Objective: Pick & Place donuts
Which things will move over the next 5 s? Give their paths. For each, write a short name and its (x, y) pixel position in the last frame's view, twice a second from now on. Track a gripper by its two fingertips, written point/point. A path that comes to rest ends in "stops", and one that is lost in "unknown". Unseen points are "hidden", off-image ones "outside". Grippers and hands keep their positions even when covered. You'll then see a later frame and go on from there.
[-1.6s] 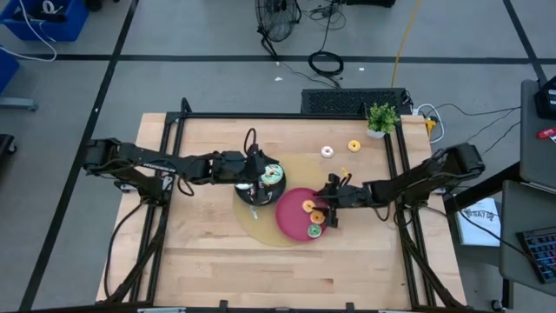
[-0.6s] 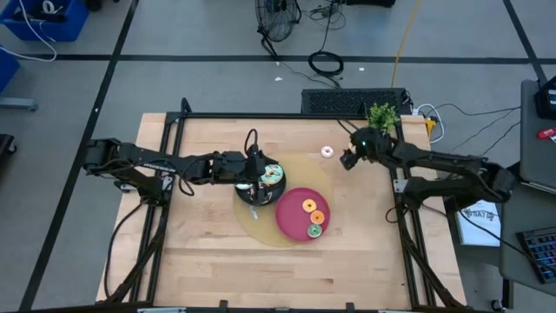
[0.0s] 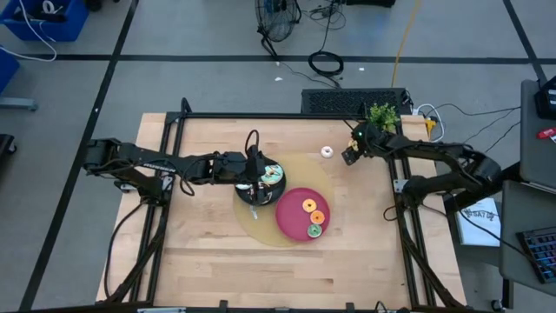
small yellow donut: (354, 145) (354, 145) (354, 145) (354, 145) (354, 145) (354, 145) (352, 147) (344, 152) (317, 171) (300, 194) (295, 202)
robot's right gripper: (348, 149)/(359, 142) (344, 149)/(355, 143) (348, 151)/(356, 146) (346, 154)/(358, 147) (350, 158)/(360, 151) (350, 159)/(361, 152) (353, 159)/(360, 154) (341, 158)/(346, 154) (314, 177)/(314, 171) (298, 200)/(298, 195) (295, 205)/(295, 200)

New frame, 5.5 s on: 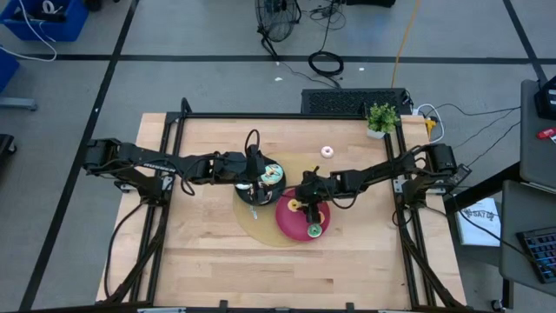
small pale pink donut: (327, 151) (327, 151) (327, 151) (327, 151) (327, 151) (327, 151) (325, 151) (324, 161) (337, 170) (348, 180) (356, 190)
robot's left gripper: (278, 162)/(282, 184) (277, 163)/(281, 184) (277, 163)/(281, 184) (277, 163)/(281, 185) (277, 163)/(281, 185) (277, 162)/(281, 184) (252, 155)/(257, 175) (224, 155)/(231, 172) (223, 153)/(229, 170) stops
robot's right gripper: (295, 209)/(295, 196) (297, 201)/(297, 189) (316, 169)/(319, 157) (325, 157)/(331, 146) (323, 157)/(329, 146) (324, 155)/(328, 147) (321, 155)/(323, 151) (320, 165)/(321, 160) (334, 173)/(334, 168) (343, 183)/(342, 178) (357, 190)/(356, 186)

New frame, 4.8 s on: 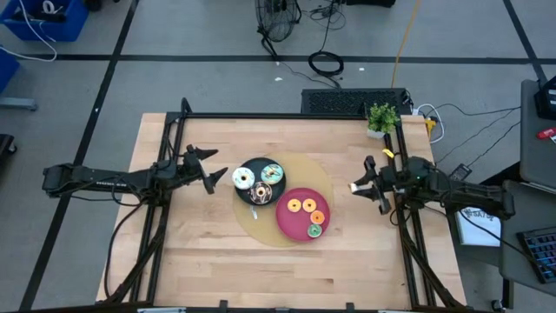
small pale pink donut: (354, 187) (359, 194) (363, 198) (367, 195) (362, 188) (355, 181) (347, 174) (347, 175) (347, 180) (335, 193) (314, 210)
robot's right gripper: (352, 191)/(350, 186) (357, 191)/(356, 187) (364, 203)/(362, 200) (366, 202)/(363, 199) (350, 173)/(350, 170) (346, 174)/(346, 171) (343, 179)/(343, 177) (343, 180)/(343, 177) (342, 185)/(342, 182) (334, 194)/(333, 191) (311, 213)/(310, 210)

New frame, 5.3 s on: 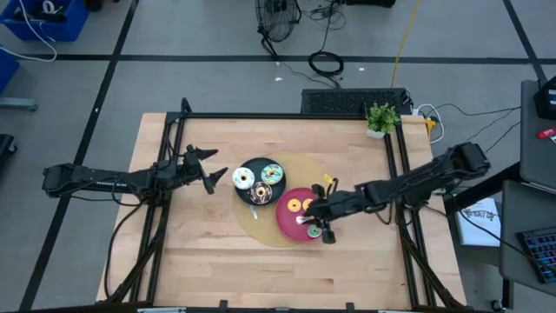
robot's right gripper: (300, 222)/(300, 218) (293, 223)/(293, 220) (293, 225)/(293, 220) (295, 231)/(294, 223) (295, 234)/(293, 219) (301, 227)/(298, 211) (343, 210)/(338, 192) (350, 210)/(345, 193) (360, 207)/(354, 190) stops

